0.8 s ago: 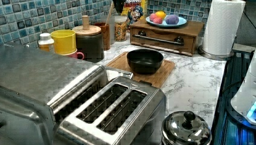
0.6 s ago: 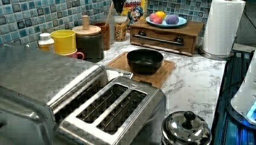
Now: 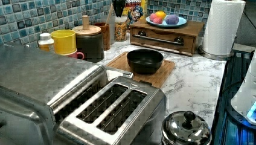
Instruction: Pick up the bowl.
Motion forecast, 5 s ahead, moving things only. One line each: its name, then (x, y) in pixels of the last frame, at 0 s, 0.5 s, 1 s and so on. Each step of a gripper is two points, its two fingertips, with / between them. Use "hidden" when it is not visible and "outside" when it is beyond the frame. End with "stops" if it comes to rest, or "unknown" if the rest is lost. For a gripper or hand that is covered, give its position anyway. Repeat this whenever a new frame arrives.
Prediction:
black bowl: (145, 61) (145, 61) (145, 61) (145, 61) (145, 61) (145, 61) (145, 61) (145, 61) (143, 62) (141, 59) (136, 48)
black robot gripper: (118, 16)/(120, 17) (136, 26)/(140, 27) (144, 28)/(155, 28) (150, 37)/(160, 36) (152, 43)/(161, 42) (155, 45)/(164, 44) (156, 48)/(164, 49) (154, 55)/(161, 55) (155, 59)/(159, 59) (155, 58)/(157, 58) (150, 47)/(152, 47)

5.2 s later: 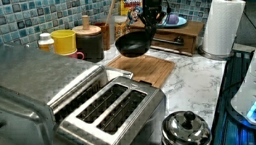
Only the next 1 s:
black bowl: (133, 44) (123, 33) (112, 22)
black robot gripper: (148, 42)/(150, 42) (137, 30)/(139, 31) (126, 19)/(128, 19)

